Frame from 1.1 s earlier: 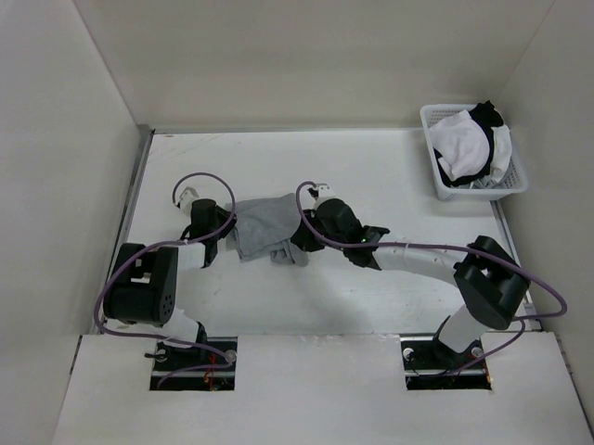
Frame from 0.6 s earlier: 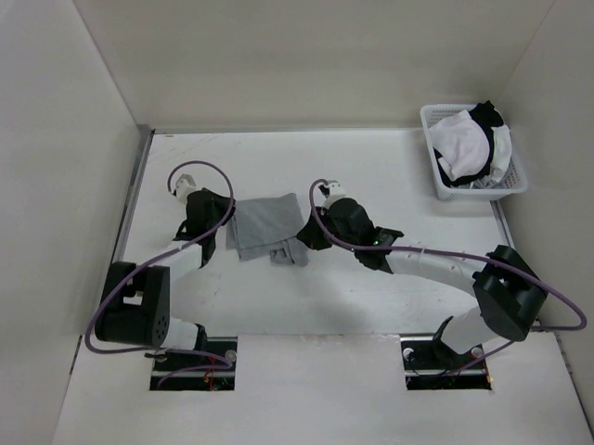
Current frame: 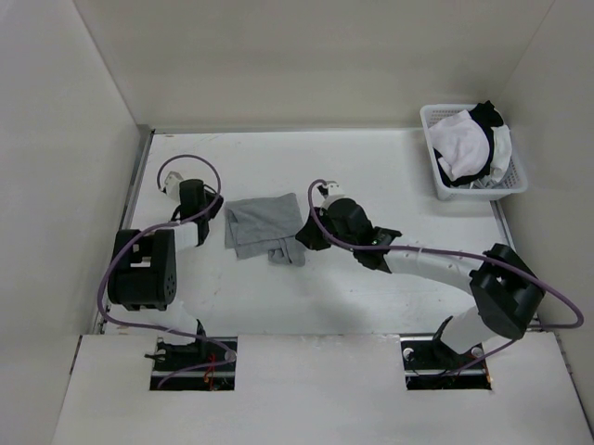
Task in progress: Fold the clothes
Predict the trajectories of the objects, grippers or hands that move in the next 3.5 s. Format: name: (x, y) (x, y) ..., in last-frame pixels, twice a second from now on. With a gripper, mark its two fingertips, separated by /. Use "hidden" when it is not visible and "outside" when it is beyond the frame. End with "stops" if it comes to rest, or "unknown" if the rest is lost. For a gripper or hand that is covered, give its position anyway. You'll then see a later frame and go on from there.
robot's left gripper: (218, 198)/(220, 195) (233, 217)/(238, 212) (237, 241)/(243, 236) (239, 242)/(241, 240) (235, 255)/(238, 252) (222, 238)/(233, 228) (227, 219)/(246, 209) (192, 243)/(206, 226)
robot's right gripper: (296, 236)/(298, 235) (287, 217)/(294, 217) (294, 203)/(304, 204) (292, 205)/(300, 206) (296, 202)/(296, 202) (302, 207)/(314, 211) (344, 217)/(362, 221) (353, 213)/(370, 219)

